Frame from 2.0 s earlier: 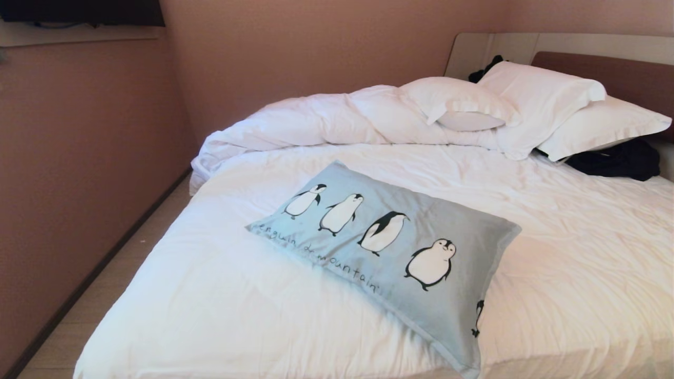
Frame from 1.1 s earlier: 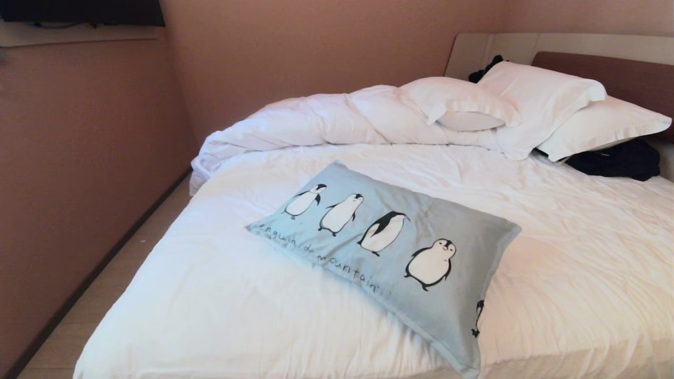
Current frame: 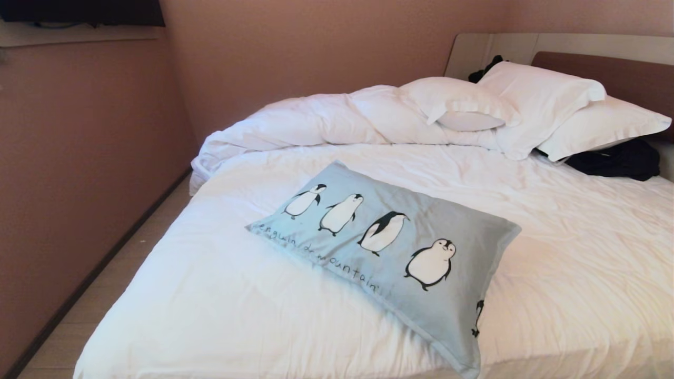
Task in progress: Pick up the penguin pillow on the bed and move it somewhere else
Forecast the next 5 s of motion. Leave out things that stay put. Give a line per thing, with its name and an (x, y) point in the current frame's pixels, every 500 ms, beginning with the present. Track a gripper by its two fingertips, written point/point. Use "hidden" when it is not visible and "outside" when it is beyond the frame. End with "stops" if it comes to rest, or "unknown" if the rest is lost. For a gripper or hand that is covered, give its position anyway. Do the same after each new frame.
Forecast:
robot's right gripper: outside (618, 244)/(619, 244) (511, 193)/(511, 193) (456, 187)/(456, 187) (445, 215)/(445, 215) (432, 218)/(446, 210) (423, 233)/(447, 215) (412, 255)/(437, 235) (412, 266)/(435, 246) (413, 272)/(436, 251) (414, 275)/(436, 254)

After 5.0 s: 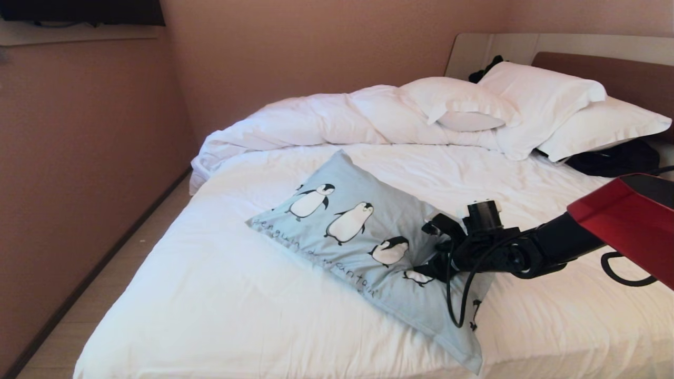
blue penguin pillow: (386, 246) (387, 246) (388, 245) (389, 244) (403, 239) (440, 231) (500, 201) (546, 182) (588, 169) (623, 160) (626, 159)
robot's right gripper: (414, 275)/(436, 254) (420, 268)/(433, 255) (428, 254)/(431, 252) (437, 241)/(437, 241) (445, 221)/(445, 220) (475, 182)/(475, 182) (521, 142)/(521, 142) (581, 116)/(581, 116) (643, 104)/(643, 104) outside outside

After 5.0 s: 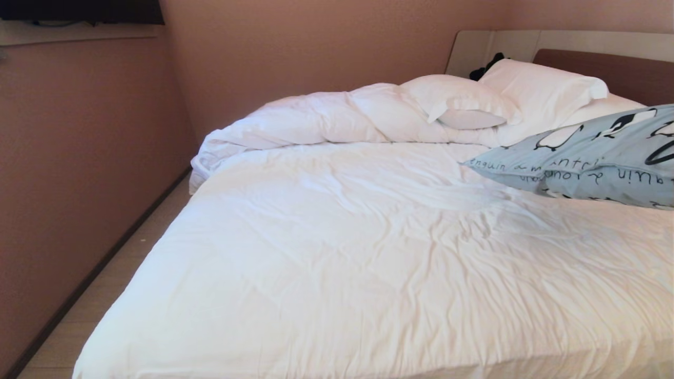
blue penguin pillow: (626, 159) (621, 157) (630, 161) (628, 159) (631, 161) (631, 162) (632, 162) (633, 161) (622, 162) (603, 165) (574, 173)
robot's right gripper: outside outside outside outside outside outside outside outside outside (659, 110)/(659, 110) (628, 126)/(628, 126)

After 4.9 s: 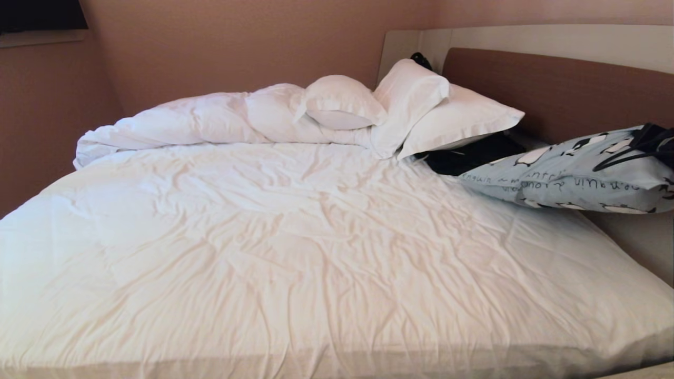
blue penguin pillow: (574, 173) (576, 172) (569, 167) (566, 182) (563, 197) (562, 207) (564, 212) stops
robot's right gripper: (631, 124)/(632, 124) (625, 123)/(625, 123) (618, 121)/(618, 121) (601, 155)/(601, 155) (591, 190)/(591, 190) (597, 194)/(598, 194) (590, 197)/(610, 199) (613, 178)/(650, 182) (648, 172)/(648, 172) (633, 175)/(634, 175) (617, 176)/(617, 176)

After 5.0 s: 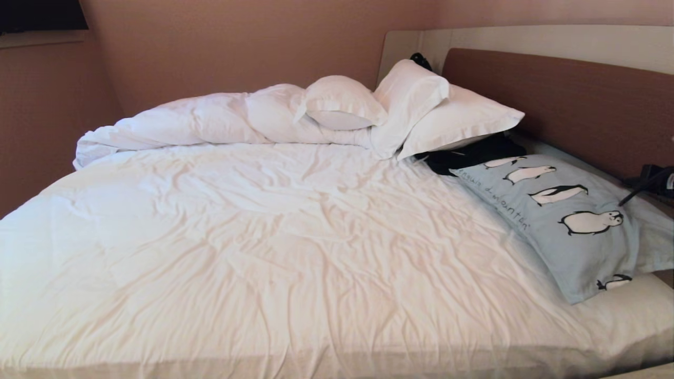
robot's right gripper: (617, 176)/(617, 176) (608, 203)/(608, 203) (602, 220)/(602, 220) (639, 231)/(639, 231) (669, 224)/(669, 224) (646, 221)/(646, 221) (648, 223)/(648, 223) outside outside outside (645, 136)/(646, 136)

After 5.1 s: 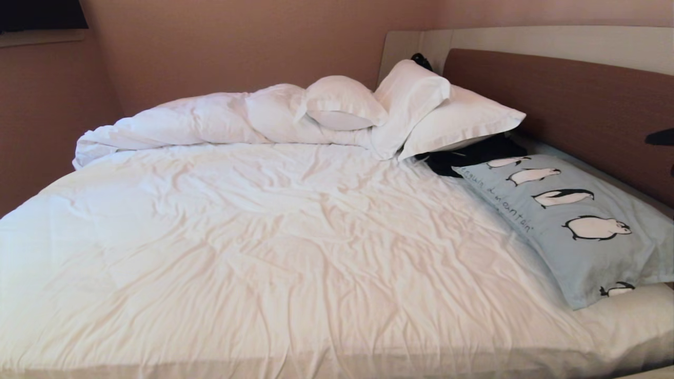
robot's right gripper: (647, 131)/(647, 131) outside outside outside outside outside outside outside outside outside outside

